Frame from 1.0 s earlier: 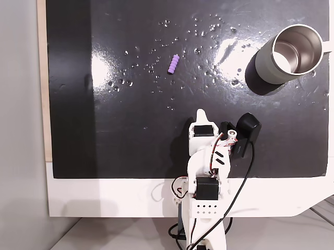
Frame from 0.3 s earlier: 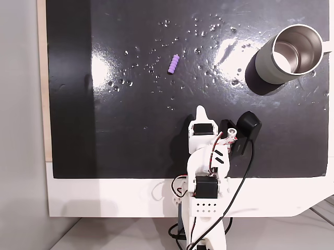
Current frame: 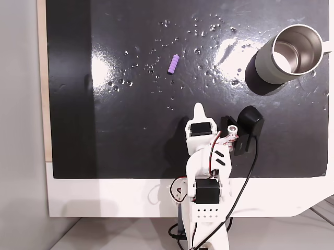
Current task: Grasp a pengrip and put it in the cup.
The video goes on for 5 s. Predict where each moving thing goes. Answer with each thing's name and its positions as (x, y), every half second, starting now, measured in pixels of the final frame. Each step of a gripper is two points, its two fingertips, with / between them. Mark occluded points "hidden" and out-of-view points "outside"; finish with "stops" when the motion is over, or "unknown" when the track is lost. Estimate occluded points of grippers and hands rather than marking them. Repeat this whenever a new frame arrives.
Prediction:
purple pen grip: (174, 64) (174, 64) (174, 64) (174, 64) (174, 64) hidden hidden hidden hidden hidden (310, 59)
gripper: (200, 108)/(200, 108) (210, 82)/(210, 82) (205, 60)/(205, 59) (200, 56)/(200, 56) (189, 58)/(182, 46) (182, 68)/(173, 58) (175, 69)/(169, 63) (174, 70)/(173, 69) (173, 53)/(172, 52) (251, 33)/(251, 33) (322, 61)/(322, 61)

